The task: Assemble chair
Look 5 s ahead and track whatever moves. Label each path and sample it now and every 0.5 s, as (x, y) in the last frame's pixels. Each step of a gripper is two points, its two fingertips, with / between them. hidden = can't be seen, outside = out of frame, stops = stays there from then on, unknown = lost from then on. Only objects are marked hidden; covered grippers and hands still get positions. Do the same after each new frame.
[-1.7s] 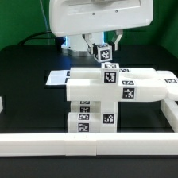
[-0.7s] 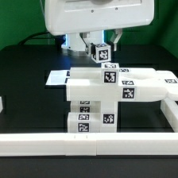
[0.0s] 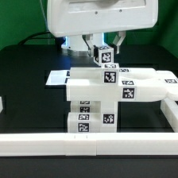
white cube nut with tags: (104, 56) (107, 56) (108, 57) (107, 58) (107, 59) (107, 59) (107, 59) (107, 59) (108, 59) (109, 59) (111, 60)
gripper: (96, 55)/(110, 53) (102, 55)/(116, 54) (101, 57)/(115, 55) (100, 59)/(114, 57) (99, 59)/(113, 58) (99, 59)/(113, 58) (99, 58)/(114, 58) (99, 58)/(114, 59) (102, 57)/(115, 60) (104, 57)/(114, 60) (107, 57)/(113, 61)

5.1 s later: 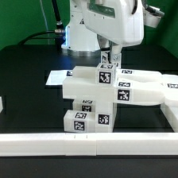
gripper: (107, 57)/(113, 61) (101, 56)/(122, 62) (96, 57)/(127, 61) (96, 60)/(129, 61) (98, 61)/(125, 60) (104, 61)/(119, 60) (105, 61)/(119, 61) (105, 60)/(117, 62) (107, 60)/(116, 63) (111, 61)/(115, 63) (113, 61)/(112, 64)

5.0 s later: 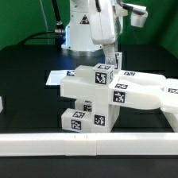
gripper: (113, 61)/(112, 64) (112, 60)/(117, 67) (107, 62)/(125, 67) (99, 63)/(129, 66) (103, 64)/(124, 65) (104, 64)/(118, 65) (103, 64)/(114, 66) (106, 64)/(113, 66) (110, 64)/(112, 67) (114, 64)/(111, 67) (115, 63)/(111, 69)

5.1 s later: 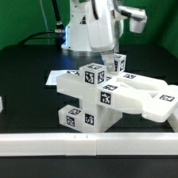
white cube nut with tags: (115, 64) (115, 64) (115, 64) (115, 64) (115, 64) (116, 64) (118, 64) (120, 65) (121, 65) stops
gripper: (114, 62)/(112, 70) (107, 62)/(118, 69) (101, 60)/(128, 65) (106, 62)/(126, 64) (109, 62)/(123, 64) (112, 63)/(122, 65) (116, 63)/(122, 65) (121, 63)/(121, 66) (123, 61)/(124, 68) (119, 61)/(131, 69) (108, 62)/(137, 67)

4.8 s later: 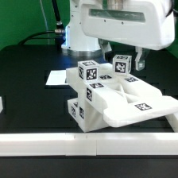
white cube nut with tags: (122, 65) (122, 65) (122, 65) (121, 65) (121, 65) (122, 65) (124, 65) (126, 65) (127, 65) (128, 65) (129, 65)
white toy chair: (112, 96) (112, 96) (112, 96) (112, 96) (112, 96) (113, 95) (114, 95) (115, 94) (117, 94) (118, 94) (118, 93)
gripper: (112, 61)/(135, 68) (106, 63)/(139, 65) (114, 64)/(130, 65) (115, 64)/(129, 65) (117, 63)/(129, 66) (120, 62)/(128, 67) (123, 62)/(128, 67) (129, 62)/(128, 67) (133, 62)/(130, 67) (127, 59)/(131, 71) (121, 60)/(137, 70)

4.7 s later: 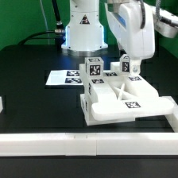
white cube nut with tags: (129, 65) (129, 65) (129, 65) (129, 65) (129, 65) (130, 65) (131, 65) (133, 66) (136, 65) (138, 66) (136, 67)
white toy chair: (118, 93) (118, 93) (118, 93) (118, 93) (119, 93) (119, 93) (119, 94) (119, 94) (116, 91) (114, 89) (112, 90)
gripper: (125, 59)/(133, 71) (119, 59)/(141, 68) (118, 61)/(148, 66) (117, 63)/(145, 65) (124, 63)/(138, 64) (124, 63)/(138, 65) (126, 63)/(137, 66) (130, 63)/(137, 67) (134, 63)/(137, 67) (140, 62)/(139, 68) (137, 61)/(140, 72)

